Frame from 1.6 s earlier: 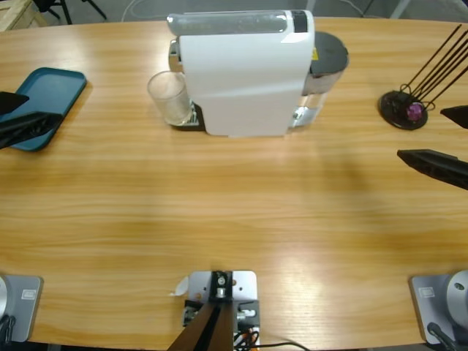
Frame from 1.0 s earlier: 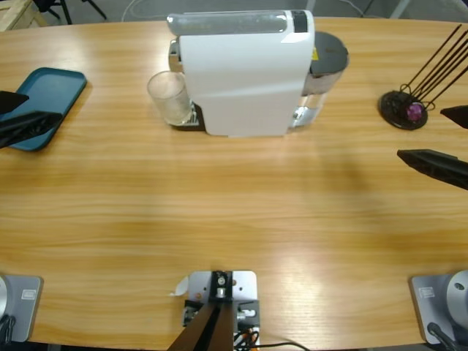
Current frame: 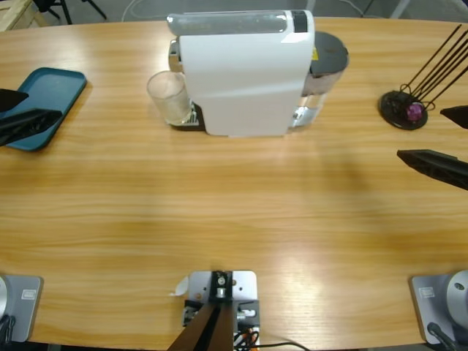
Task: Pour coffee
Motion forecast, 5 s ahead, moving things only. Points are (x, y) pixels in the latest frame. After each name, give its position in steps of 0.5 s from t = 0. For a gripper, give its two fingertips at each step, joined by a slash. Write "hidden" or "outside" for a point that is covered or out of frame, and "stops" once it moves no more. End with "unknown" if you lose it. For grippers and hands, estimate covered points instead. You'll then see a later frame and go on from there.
robot's right gripper: (420, 159)/(461, 118) (420, 159)/(461, 118) (420, 156)/(461, 115) (419, 153)/(459, 113) (418, 152)/(459, 112) (418, 152)/(459, 112) (416, 153)/(456, 112) (411, 154)/(451, 114) stops

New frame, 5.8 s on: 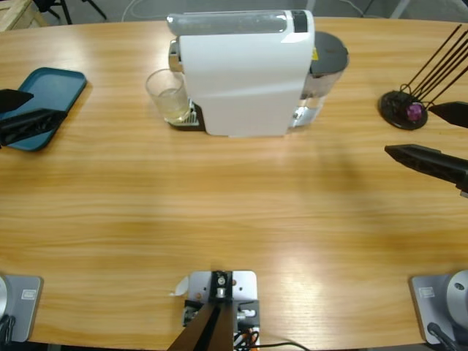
robot's left gripper: (14, 100)/(46, 120) (14, 100)/(46, 120) (14, 100)/(46, 120) (17, 101)/(48, 122) (17, 101)/(49, 122) (28, 93)/(56, 118) (113, 70)/(142, 89) (132, 82)/(158, 103) (145, 80)/(170, 101) (160, 81)/(175, 93) (161, 81)/(175, 93)
robot's right gripper: (407, 154)/(448, 115) (407, 154)/(447, 115) (406, 154)/(447, 115) (400, 155)/(441, 116) (399, 156)/(439, 116) stops

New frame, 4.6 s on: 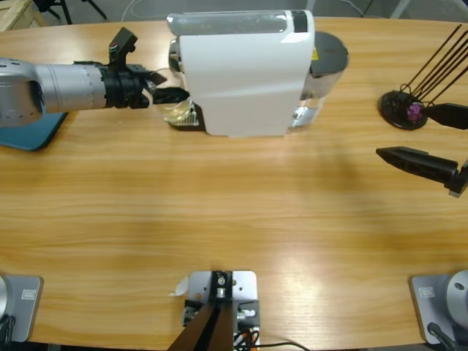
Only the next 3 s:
clear glass cup: (170, 95) (169, 95) (119, 91) (69, 87) (29, 84) (30, 86) (31, 88)
robot's left gripper: (161, 82)/(175, 93) (159, 82)/(174, 94) (118, 72)/(134, 83) (20, 63)/(43, 65) (13, 81)/(33, 77) (7, 90)/(41, 82) outside
robot's right gripper: (397, 156)/(438, 116) (396, 156)/(437, 116) (396, 156)/(437, 116) (392, 159)/(431, 119) (386, 162)/(424, 122) stops

